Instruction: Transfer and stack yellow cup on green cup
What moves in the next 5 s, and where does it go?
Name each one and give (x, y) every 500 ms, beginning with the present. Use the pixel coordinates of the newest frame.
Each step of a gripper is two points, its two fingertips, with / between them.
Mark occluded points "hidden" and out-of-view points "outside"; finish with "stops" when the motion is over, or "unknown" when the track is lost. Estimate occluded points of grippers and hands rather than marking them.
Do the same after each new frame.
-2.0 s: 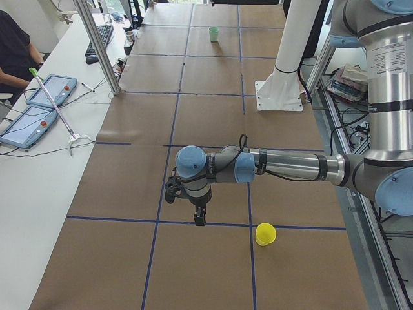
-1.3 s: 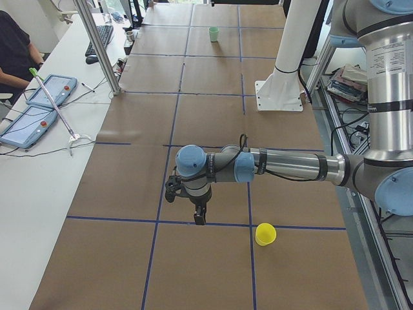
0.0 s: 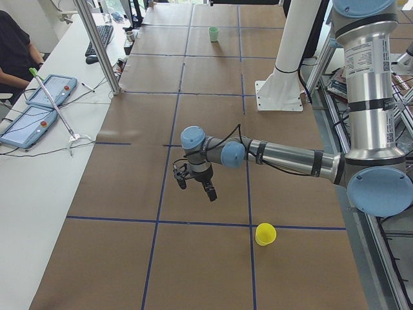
yellow cup: (265, 234) (265, 234) (265, 234) (265, 234) (265, 234) (265, 234) (265, 234) (265, 234) (266, 238) (270, 249) (235, 225)
robot's left gripper: (212, 200)/(205, 184) (215, 200)/(203, 189) (225, 206)/(208, 202) (245, 209)/(224, 213) (259, 210)/(239, 218) (265, 212)/(247, 222) (270, 220)/(251, 229) (274, 232)/(255, 242) (278, 244)/(261, 253) (280, 256)/(265, 263) (251, 254)/(235, 257)

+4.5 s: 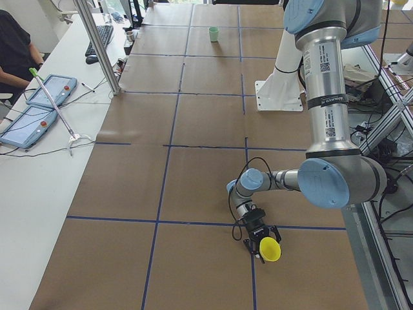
yellow cup: (270, 249) (235, 225) (200, 200) (165, 175) (170, 145) (174, 115) (183, 90) (198, 78) (206, 77) (214, 76) (214, 75)
robot's left gripper: (280, 256)/(265, 263) (251, 254)/(235, 257) (202, 223)/(188, 222) (170, 188)/(161, 183) (152, 153)/(151, 144) (160, 119)/(164, 110) (178, 97)/(187, 92) (197, 85)/(206, 81) (206, 84)/(216, 81) (211, 82)/(221, 78) (212, 80)/(222, 77)
robot's right gripper: (212, 4)/outside (212, 4)/(208, 0) (212, 7)/(208, 3) (206, 13)/(202, 11) (201, 25)/(198, 23) (203, 34)/(200, 32) (204, 44)/(203, 42) (201, 53)/(201, 51) (206, 58)/(205, 56) (209, 64)/(209, 61) (212, 69)/(212, 66)

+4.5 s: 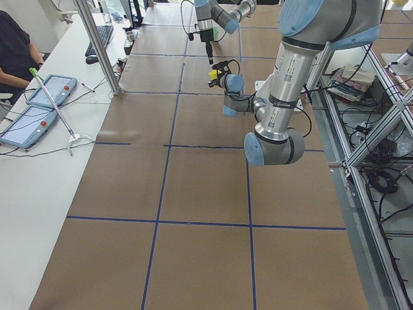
yellow cup: (214, 76) (214, 75) (214, 74) (215, 73) (215, 73) (212, 71) (205, 63) (203, 48) (204, 28) (207, 21) (212, 20)
robot's left gripper: (211, 82)/(221, 78) (212, 80)/(222, 77) (212, 79)/(222, 75) (212, 77)/(222, 73) (211, 76)/(223, 72) (211, 77)/(224, 72) (211, 76)/(224, 71) (211, 77)/(224, 70) (209, 79)/(220, 71) (206, 82)/(217, 73) (202, 89)/(211, 80)
robot's right gripper: (209, 64)/(209, 61) (212, 69)/(212, 66) (214, 71)/(213, 67) (214, 72)/(214, 70) (215, 72)/(215, 72) (214, 72)/(214, 71) (207, 65)/(207, 65) (195, 42)/(195, 42) (198, 22)/(198, 22) (209, 17)/(209, 17) (211, 17)/(211, 17)

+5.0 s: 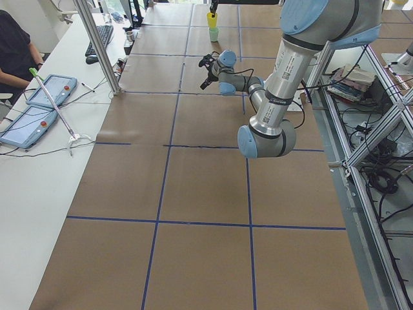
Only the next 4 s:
yellow cup: (212, 20) (213, 28) stops
robot's left gripper: (202, 89)/(211, 80) (198, 97)/(205, 86) (188, 111)/(194, 99) (175, 139)/(178, 125) (164, 175)/(171, 158) (167, 201)/(176, 180) (181, 211)/(187, 189) (183, 210)/(187, 187) (185, 208)/(190, 186)
robot's right gripper: (211, 17)/(211, 17) (212, 19)/(212, 18) (211, 21)/(214, 16) (208, 20)/(211, 15) (201, 15)/(204, 9) (201, 10)/(203, 5) (201, 8)/(202, 4) (203, 9)/(204, 4) (202, 4)/outside

